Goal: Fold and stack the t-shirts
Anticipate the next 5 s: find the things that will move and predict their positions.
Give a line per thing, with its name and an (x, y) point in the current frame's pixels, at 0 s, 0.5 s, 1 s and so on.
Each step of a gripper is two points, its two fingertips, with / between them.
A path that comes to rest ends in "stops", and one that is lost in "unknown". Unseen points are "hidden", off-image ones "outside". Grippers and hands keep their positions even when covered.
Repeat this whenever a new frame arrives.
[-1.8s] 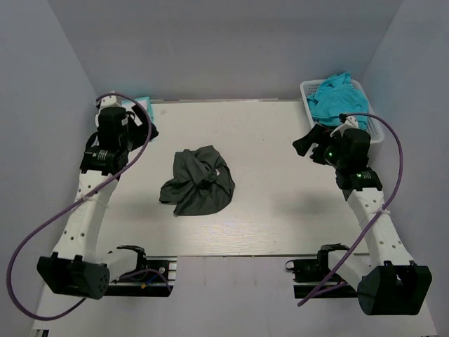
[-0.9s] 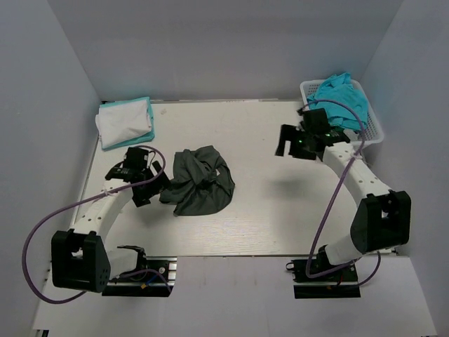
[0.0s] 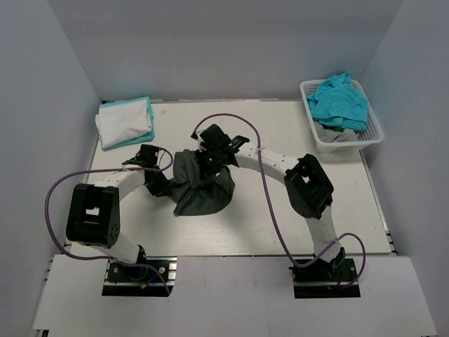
dark green t-shirt: (200, 183) (200, 176) (211, 150) (215, 151) (223, 160) (233, 190) (233, 194) (233, 194) (233, 189) (233, 177) (232, 164)
robot's left gripper: (168, 194)/(170, 192) (158, 161)/(158, 161) (122, 111)/(122, 111) (96, 91)/(96, 91) (78, 111)/(78, 111) (160, 112)/(160, 112) (159, 129)/(177, 119) (164, 156)/(184, 147) (174, 160)/(193, 153) (172, 144)/(190, 137) (163, 135)/(182, 127)
robot's right gripper: (201, 177)/(201, 177) (224, 141)/(224, 141) (296, 103)/(296, 103) (342, 85)/(342, 85) (417, 76)/(417, 76) (303, 84)/(303, 84) (268, 119)/(288, 118) (274, 149)/(294, 154) (272, 170)/(291, 176) (267, 136)/(284, 141) (261, 121)/(279, 122)

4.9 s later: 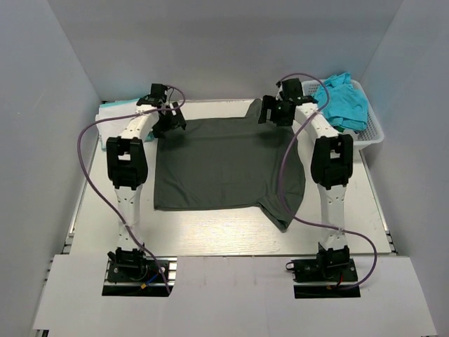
dark green t-shirt: (232, 164) (232, 164) (232, 164) (232, 164) (231, 161) (230, 154) (229, 148) (229, 147) (229, 152) (230, 174) (231, 188)
robot's left gripper: (166, 136)/(184, 129) (147, 193)/(166, 179) (151, 213)/(162, 202) (158, 211)/(158, 211) (159, 200)/(159, 200) (159, 178)/(159, 178) (162, 156)/(162, 156) (151, 149)/(166, 134) (167, 167)/(183, 155) (159, 201)/(177, 188) (152, 173)/(170, 160)
robot's right gripper: (259, 122)/(277, 124) (271, 177)/(291, 179) (276, 212)/(296, 218) (274, 217)/(290, 223) (282, 214)/(282, 214) (281, 161)/(281, 161) (281, 134)/(281, 134) (271, 135)/(290, 141) (270, 155)/(288, 160) (275, 191)/(294, 197) (269, 164)/(289, 167)

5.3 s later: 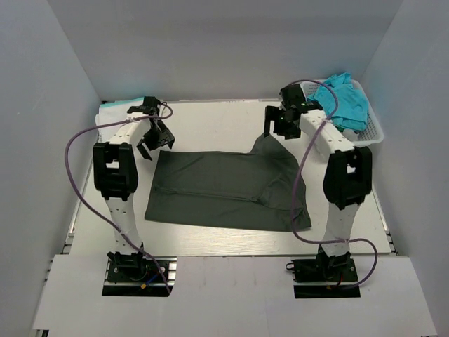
dark green t-shirt: (231, 188) (231, 188) (231, 188) (231, 188) (230, 189) (229, 197) (228, 201) (228, 201) (228, 201) (223, 202) (220, 202)
robot's left gripper: (152, 159)/(169, 149) (161, 157)/(167, 153) (165, 155)/(166, 154) (164, 156)/(165, 156) (161, 146)/(162, 146) (159, 164)/(161, 164) (153, 177)/(160, 174) (137, 178)/(157, 165) (169, 180)/(187, 169) (157, 200)/(176, 189) (160, 173)/(180, 162)
robot's right gripper: (265, 136)/(285, 138) (263, 134)/(281, 135) (265, 133)/(272, 133) (272, 134)/(272, 134) (281, 141)/(281, 141) (284, 161)/(284, 161) (277, 199)/(277, 199) (268, 214)/(287, 215) (261, 201)/(280, 203) (266, 206)/(287, 207) (261, 204)/(277, 199)

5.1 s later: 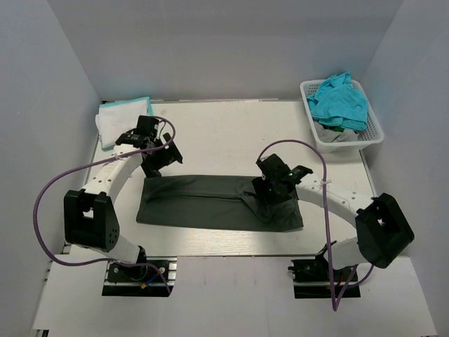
robot's left gripper: (161, 174)/(181, 162) (161, 194)/(181, 184) (157, 196)/(177, 185) (158, 197)/(177, 187) (158, 197)/(177, 187) (157, 199)/(177, 188) (158, 200)/(177, 189) (157, 201)/(177, 190) (157, 200)/(177, 189) (156, 188)/(176, 177) (153, 195)/(173, 185)
robot's right gripper: (262, 205)/(276, 200) (272, 206)/(274, 205) (280, 216)/(281, 216) (269, 207)/(276, 204) (269, 204)/(269, 204) (274, 211)/(274, 211) (264, 222)/(281, 218) (248, 205)/(268, 201) (246, 221)/(265, 218) (252, 199)/(273, 199) (264, 216)/(285, 219)

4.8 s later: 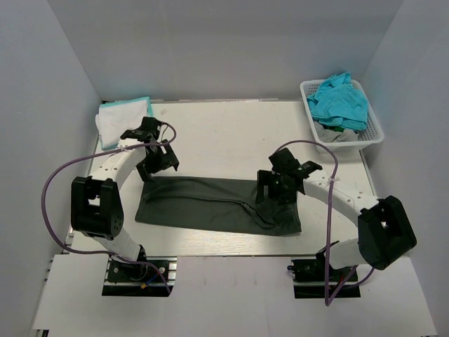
dark green t-shirt: (219, 205) (219, 207) (216, 187) (212, 178) (213, 177) (229, 166) (241, 159) (241, 159) (241, 159) (241, 159) (243, 167)
robot's left gripper: (155, 181)/(175, 170) (152, 214)/(172, 203) (178, 225)/(199, 213) (170, 192)/(193, 184) (161, 191)/(184, 183) (167, 195)/(190, 188) (187, 206)/(208, 202) (213, 217)/(228, 218) (221, 220)/(230, 221) (229, 219)/(229, 219) (222, 231)/(222, 231)
robot's right gripper: (257, 202)/(278, 203) (265, 219)/(286, 223) (250, 147)/(268, 147) (239, 135)/(257, 135) (212, 181)/(229, 182) (233, 161)/(250, 163) (245, 176)/(264, 177) (260, 213)/(279, 217) (260, 216)/(278, 220) (264, 211)/(268, 212) (266, 228)/(266, 228)

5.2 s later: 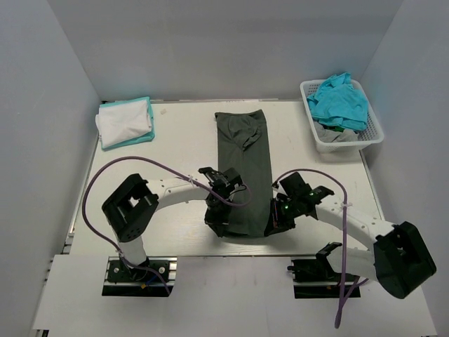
dark green t-shirt: (243, 173) (244, 164) (244, 154) (243, 153) (243, 152) (243, 152) (243, 152) (244, 153) (246, 162) (246, 181) (245, 196)
robot's left gripper: (221, 235)/(221, 235) (229, 204)/(229, 204) (227, 166)/(227, 166) (224, 163)/(224, 163) (214, 152)/(234, 148) (202, 164)/(223, 161) (206, 190)/(226, 189) (220, 193)/(229, 193) (223, 196)/(223, 196) (220, 211)/(220, 211) (227, 192)/(227, 192)
robot's right gripper: (265, 233)/(265, 233) (264, 202)/(264, 202) (260, 165)/(260, 165) (258, 157)/(258, 157) (251, 138)/(266, 144) (253, 155)/(272, 162) (261, 182)/(279, 189) (267, 185)/(270, 187) (269, 192)/(269, 192) (270, 222)/(270, 222) (269, 205)/(269, 205)

